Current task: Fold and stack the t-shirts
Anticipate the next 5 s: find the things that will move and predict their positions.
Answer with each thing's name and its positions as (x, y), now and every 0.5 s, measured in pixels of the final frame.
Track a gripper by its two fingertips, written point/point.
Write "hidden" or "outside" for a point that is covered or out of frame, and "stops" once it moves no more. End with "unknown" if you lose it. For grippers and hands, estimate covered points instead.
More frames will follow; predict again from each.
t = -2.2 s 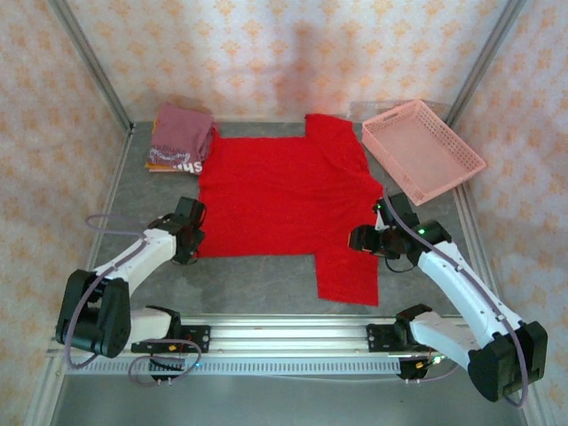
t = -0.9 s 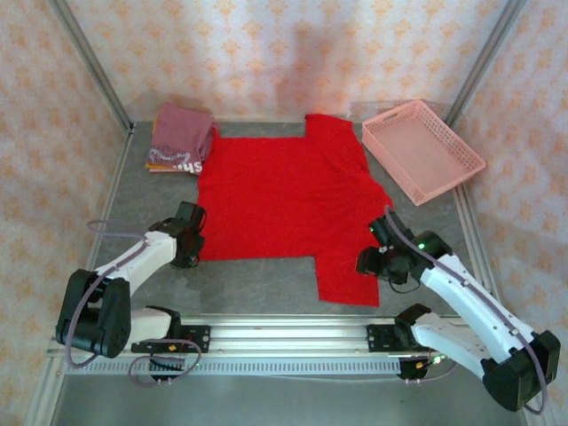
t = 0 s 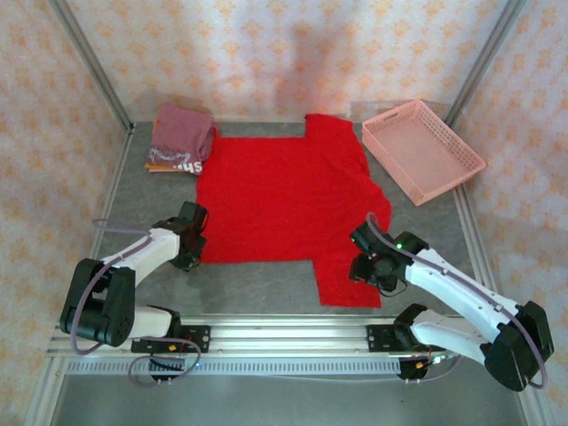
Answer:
red t-shirt: (296, 205) (296, 205) (296, 204) (295, 202) (294, 197) (292, 192) (291, 187) (290, 185) (290, 183) stops
robot's left gripper: (190, 255)/(190, 255) (189, 255)/(189, 254) (189, 255)/(189, 255) (185, 250)/(185, 250) (183, 246)/(183, 246) (187, 233)/(187, 233) (189, 223)/(189, 223) (188, 214)/(188, 214) (189, 209)/(189, 209) stops
robot's right gripper: (357, 276)/(377, 282) (355, 288)/(371, 292) (357, 295)/(361, 296) (358, 275)/(359, 275) (357, 259)/(357, 259) (352, 232)/(352, 232) (350, 212)/(350, 212) (355, 201)/(355, 201) (356, 189)/(356, 189) (352, 181)/(352, 181) (351, 175)/(352, 175)

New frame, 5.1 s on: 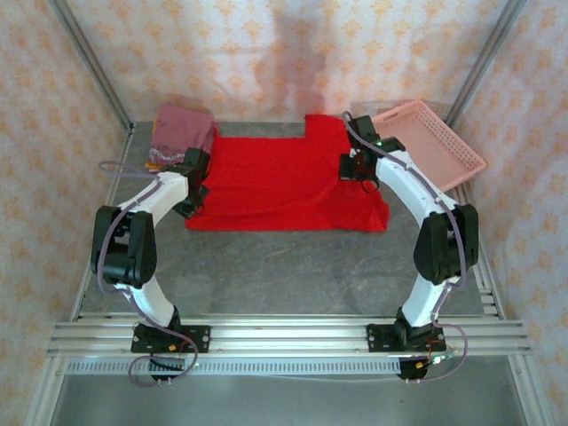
red t-shirt: (289, 180) (289, 178) (290, 178) (290, 178) (290, 178) (290, 178) (290, 178) (286, 191) (280, 212) (278, 221) (278, 221)
robot's left gripper: (189, 206)/(189, 206) (190, 200)/(190, 200) (193, 198)/(193, 198) (197, 195)/(197, 194) (196, 195)/(200, 191) (183, 205)/(204, 184) (211, 203)/(225, 191) (203, 221)/(217, 208) (191, 250)/(207, 235) (180, 239)/(203, 217) (175, 238)/(200, 216)
robot's right gripper: (351, 173)/(351, 173) (351, 168)/(351, 168) (353, 167)/(353, 167) (357, 168)/(357, 168) (356, 168)/(357, 168) (346, 169)/(365, 172) (350, 201)/(360, 203) (351, 222)/(359, 225) (352, 252)/(361, 255) (337, 227)/(351, 232) (335, 238)/(340, 240)

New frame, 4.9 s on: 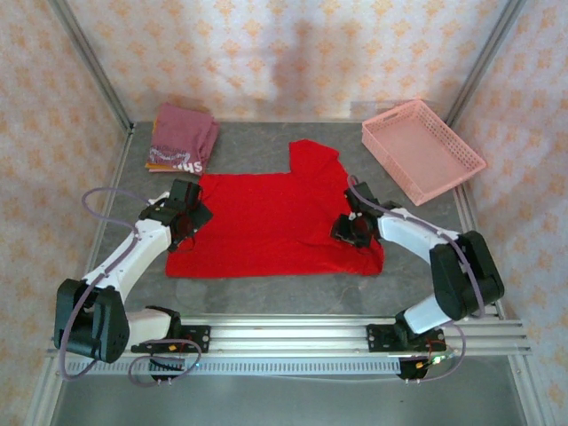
red t-shirt: (278, 221) (278, 221) (278, 221) (278, 221) (278, 221) (278, 221) (281, 222) (289, 225) (296, 227) stops
robot's left gripper: (175, 238)/(200, 216) (175, 238)/(200, 217) (176, 239)/(201, 218) (181, 237)/(207, 217) (181, 238)/(207, 219) (181, 238)/(207, 219) (184, 234)/(210, 216) (201, 231)/(226, 214) (216, 238)/(240, 221) (225, 206)/(247, 195) (237, 200)/(251, 195)
robot's right gripper: (335, 236)/(346, 240) (327, 222)/(327, 222) (308, 197)/(319, 201) (327, 206)/(342, 213) (330, 217)/(330, 217) (314, 199)/(314, 199) (314, 187)/(327, 195) (332, 205)/(345, 212) (350, 209)/(363, 217) (354, 199)/(367, 208) (354, 203)/(367, 211)

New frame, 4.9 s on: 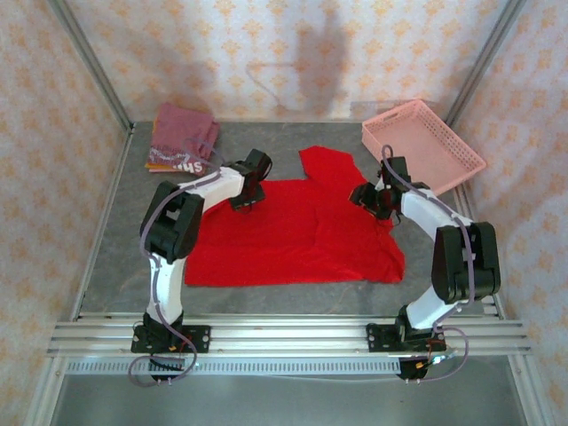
robot's left gripper: (238, 202)/(253, 196) (229, 194)/(242, 189) (222, 197)/(234, 191) (221, 193)/(223, 192) (205, 187)/(208, 185) (189, 184)/(207, 176) (193, 179)/(204, 173) (193, 184)/(200, 181) (197, 182)/(197, 182) stops
robot's right gripper: (354, 200)/(367, 209) (352, 214)/(364, 221) (352, 214)/(363, 221) (352, 214)/(363, 221) (352, 214)/(363, 221) (352, 214)/(363, 221) (352, 214)/(363, 221) (352, 214)/(364, 221) (353, 214)/(364, 221) (341, 161)/(353, 166) (331, 150)/(344, 152)

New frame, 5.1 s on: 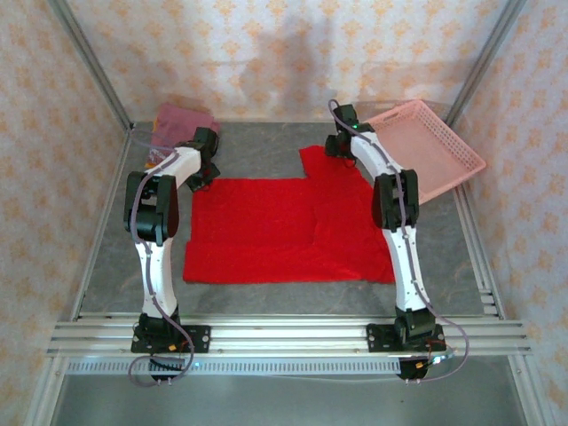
red t-shirt: (295, 226) (295, 226) (295, 227) (294, 232) (293, 237) (293, 242) (293, 248) stops
robot's left gripper: (201, 183)/(201, 183) (202, 183)/(202, 183) (200, 178)/(200, 178) (193, 182)/(193, 182) (188, 196)/(188, 195) (184, 205)/(184, 205) (182, 219)/(182, 219) (181, 230)/(181, 230) (181, 243)/(181, 243) (181, 246)/(181, 246) (181, 233)/(181, 233)
robot's right gripper: (330, 152)/(343, 153) (337, 157)/(337, 157) (343, 154)/(343, 154) (357, 171)/(357, 171) (369, 185)/(369, 185) (378, 205)/(378, 205) (383, 219)/(383, 219) (384, 230)/(384, 230) (378, 249)/(378, 249) stops

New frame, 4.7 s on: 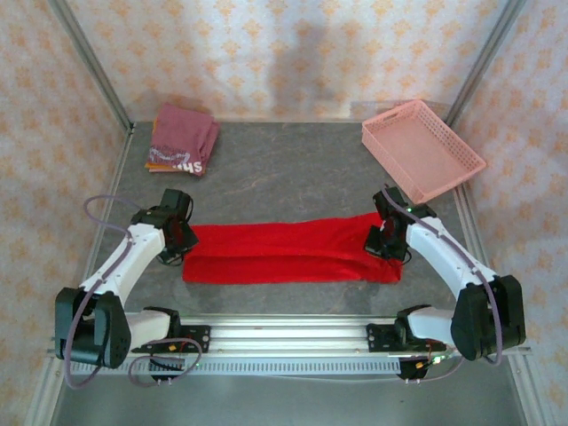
robot's left gripper: (182, 251)/(183, 250) (180, 236)/(180, 236) (180, 251)/(181, 251) (163, 258)/(191, 242) (204, 241)/(216, 235) (206, 250)/(215, 245) (206, 249)/(215, 245) (206, 249)/(215, 244) (206, 249)/(215, 244) (200, 249)/(217, 241) (214, 230)/(224, 227)
robot's right gripper: (376, 254)/(376, 254) (383, 244)/(383, 244) (380, 251)/(380, 251) (367, 237)/(386, 244) (349, 234)/(367, 238) (353, 248)/(360, 250) (360, 242)/(374, 247) (367, 261)/(367, 261) (361, 236)/(361, 236) (352, 229)/(370, 231) (363, 251)/(368, 253)

